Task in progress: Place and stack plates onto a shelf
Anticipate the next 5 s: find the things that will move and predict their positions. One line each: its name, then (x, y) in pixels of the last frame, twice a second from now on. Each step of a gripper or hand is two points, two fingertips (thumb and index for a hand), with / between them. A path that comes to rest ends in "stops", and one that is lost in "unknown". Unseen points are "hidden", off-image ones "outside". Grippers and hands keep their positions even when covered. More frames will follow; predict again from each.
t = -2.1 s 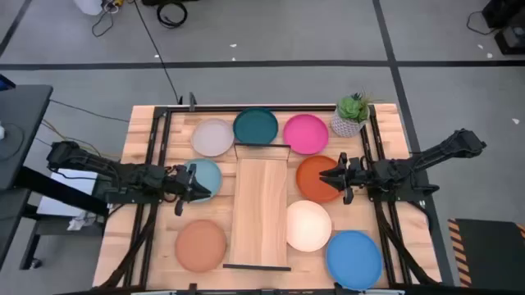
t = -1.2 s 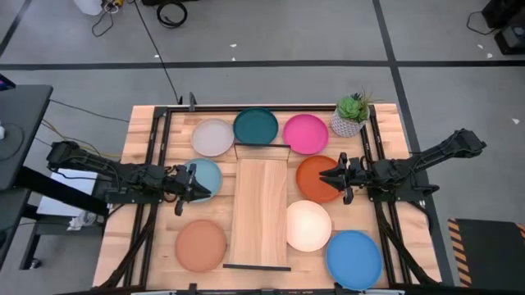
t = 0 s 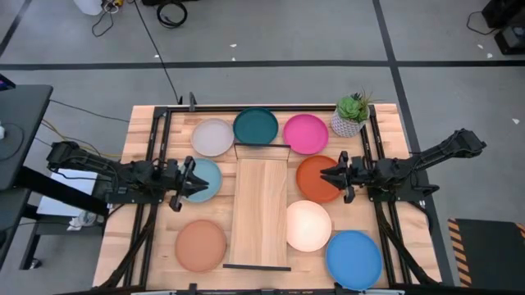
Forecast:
orange plate: (320, 179) (320, 179) (320, 179) (320, 179) (322, 178) (326, 176) (313, 179) (280, 182) (259, 181) stops
robot's left gripper: (209, 184)/(208, 187) (209, 179)/(208, 182) (209, 169)/(209, 172) (209, 169)/(209, 172) (209, 169)/(209, 172) (209, 169)/(209, 172) (209, 169)/(209, 172) (209, 170)/(209, 173) (212, 172)/(212, 175) (211, 168)/(211, 170) (208, 159)/(211, 165)
robot's right gripper: (320, 175)/(320, 171) (319, 152)/(321, 149) (309, 172)/(311, 169) (325, 199)/(326, 190) (330, 204)/(329, 196) (334, 199)/(334, 199) (322, 200)/(322, 200) (284, 206)/(284, 206) (279, 197)/(279, 197) (281, 191)/(280, 189) (284, 189)/(280, 184)

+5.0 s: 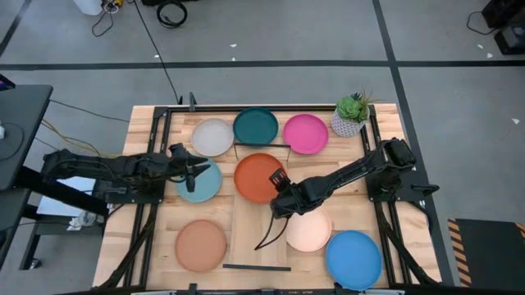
light blue plate: (199, 179) (199, 179) (199, 179) (199, 179) (199, 177) (231, 190) (250, 223) (253, 235) (254, 235) (255, 231) (254, 230)
robot's left gripper: (208, 159)/(211, 165) (209, 182)/(210, 187) (204, 197)/(205, 204) (203, 196)/(203, 202) (200, 197)/(200, 197) (218, 213)/(218, 213) (232, 239)/(232, 240) (230, 248)/(229, 249) (232, 250)/(231, 250) (237, 246)/(232, 250) (221, 228)/(217, 235)
robot's right gripper: (284, 189)/(280, 184) (297, 183)/(295, 175) (299, 181)/(299, 173) (297, 181)/(297, 173) (297, 183)/(297, 175) (303, 181)/(304, 173) (306, 181)/(307, 173) (304, 183)/(304, 175) (302, 184)/(303, 176) (300, 185)/(301, 177) (301, 189)/(301, 181)

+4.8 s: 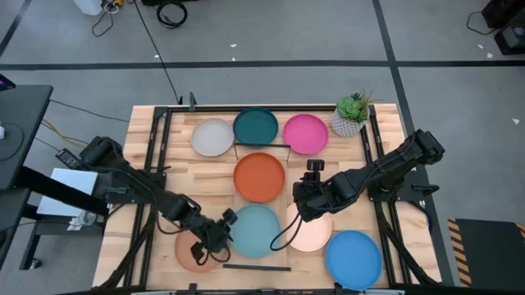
tan plate: (201, 246) (201, 246) (201, 246) (201, 246) (198, 245) (195, 244) (222, 223) (245, 229) (251, 231) stops
robot's left gripper: (233, 240)/(227, 246) (206, 214)/(205, 220) (203, 217)/(202, 222) (202, 217)/(202, 222) (201, 217)/(201, 223) (196, 218)/(196, 219) (210, 198)/(210, 198) (236, 207)/(237, 208) (239, 209)/(240, 210) (236, 208)/(236, 214) (223, 206)/(223, 210)
robot's right gripper: (301, 188)/(301, 180) (300, 193)/(300, 185) (299, 194)/(300, 186) (299, 194)/(299, 186) (299, 195)/(299, 187) (299, 195)/(299, 187) (298, 195)/(299, 187) (299, 196)/(299, 187) (298, 196)/(299, 187) (299, 197)/(299, 188) (287, 217)/(288, 208)

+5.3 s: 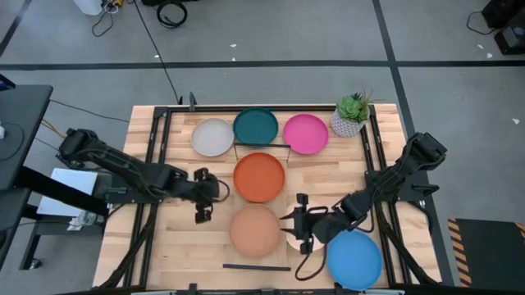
light grey plate: (212, 137) (212, 137) (212, 137) (212, 137) (212, 137) (207, 138) (213, 142) (237, 152) (245, 207) (250, 229) (252, 229)
robot's left gripper: (218, 197)/(219, 200) (217, 181)/(218, 184) (217, 172)/(218, 176) (212, 156)/(215, 163) (213, 150)/(214, 157) (213, 154)/(213, 155) (206, 147)/(207, 147) (229, 176)/(228, 177) (228, 230)/(228, 230) (231, 251)/(230, 252) (236, 249)/(232, 253)
robot's right gripper: (280, 228)/(280, 220) (278, 235)/(277, 227) (275, 237)/(275, 228) (288, 230)/(288, 222) (293, 226)/(293, 218) stops

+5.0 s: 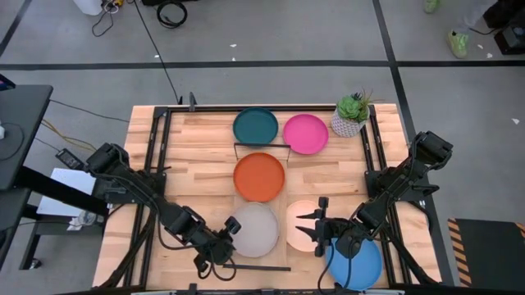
robot's left gripper: (236, 249)/(232, 253) (235, 231)/(232, 238) (235, 226)/(233, 233) (221, 213)/(220, 220) (219, 206)/(218, 213) (218, 181)/(217, 188) (220, 138)/(221, 143) (231, 125)/(232, 130) (236, 129)/(234, 134) (235, 131)/(232, 135) (234, 136)/(233, 137)
robot's right gripper: (296, 226)/(297, 217) (296, 226)/(296, 218) (296, 226)/(296, 218) (286, 229)/(287, 221) (274, 230)/(274, 222) (285, 228)/(286, 219) (286, 221)/(287, 213) (284, 217)/(285, 209) stops

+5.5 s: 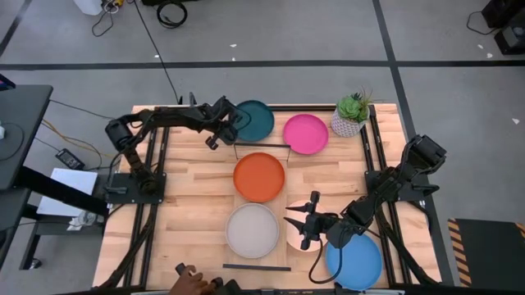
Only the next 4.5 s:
dark teal plate: (252, 121) (250, 124) (248, 126) (247, 125) (243, 116) (246, 129) (249, 150) (252, 171) (256, 175) (259, 175)
human hand: (213, 285)/(194, 269) (211, 287)/(190, 273) (209, 285)/(185, 275) (209, 287)/(185, 274) (189, 290)/(176, 280) outside outside outside outside outside
robot's left gripper: (235, 134)/(235, 135) (231, 138)/(231, 138) (233, 135)/(229, 140) (231, 135)/(228, 138) (227, 133)/(227, 133) (229, 139)/(229, 139) (228, 200)/(228, 200) (234, 195)/(234, 196) (240, 190)/(238, 193) (241, 190)/(239, 197)
robot's right gripper: (284, 217)/(286, 208) (284, 217)/(286, 209) (284, 218)/(286, 209) (284, 219)/(285, 210) (284, 219)/(285, 211) (284, 219)/(285, 211) (292, 221)/(294, 213) (293, 223)/(295, 214) (295, 227)/(297, 218) (295, 229)/(297, 220)

